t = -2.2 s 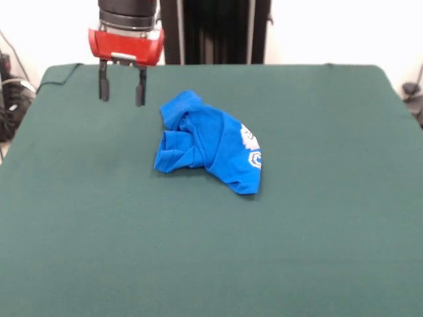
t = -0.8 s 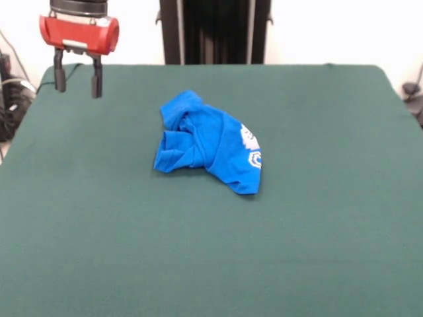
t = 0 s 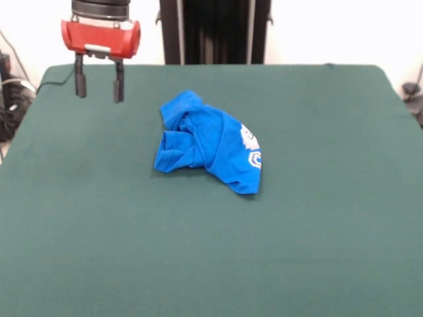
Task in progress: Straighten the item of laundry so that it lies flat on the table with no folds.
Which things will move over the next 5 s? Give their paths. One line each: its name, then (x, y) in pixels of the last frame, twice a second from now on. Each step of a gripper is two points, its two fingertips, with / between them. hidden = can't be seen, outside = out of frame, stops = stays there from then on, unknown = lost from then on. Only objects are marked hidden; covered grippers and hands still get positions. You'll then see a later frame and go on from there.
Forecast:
red robot gripper: (81, 97)/(118, 102) (109, 101)/(146, 105) (152, 112)/(190, 114) (183, 128)/(220, 129) (166, 132)/(203, 134) (140, 133)/(175, 136) (150, 144)/(182, 146) (157, 143)/(187, 146) (153, 135)/(174, 138) (155, 131)/(164, 132) (149, 127)/(172, 130)

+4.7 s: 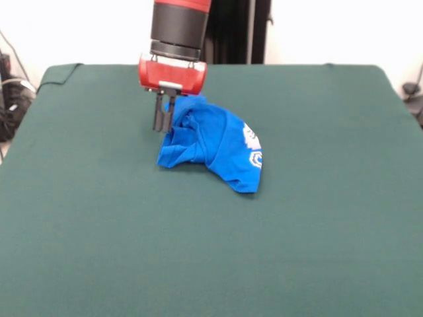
red robot gripper: (157, 131)/(167, 132) (143, 124)/(176, 129) (143, 122)/(176, 127) (129, 117)/(164, 123) (81, 100)/(116, 108) (78, 96)/(112, 104) (96, 102)/(132, 110) (120, 115)/(154, 120) (143, 125)/(175, 129) (159, 128)/(190, 131) (166, 129)/(197, 132)

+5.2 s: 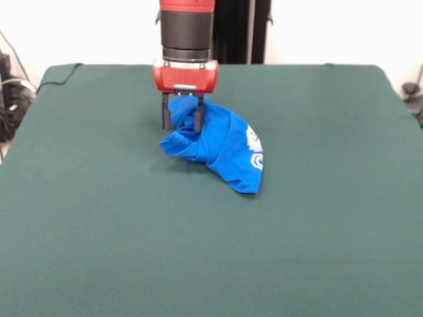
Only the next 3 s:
blue T-shirt with white print: (215, 141) (217, 142) (219, 143) (219, 143) (209, 145) (164, 126) (150, 135)
red robot gripper: (167, 129)/(198, 132) (178, 141)/(208, 142) (187, 141)/(206, 143) (192, 143)/(203, 144) (180, 112)/(189, 118) (160, 76)/(166, 85) (130, 104)/(134, 113)

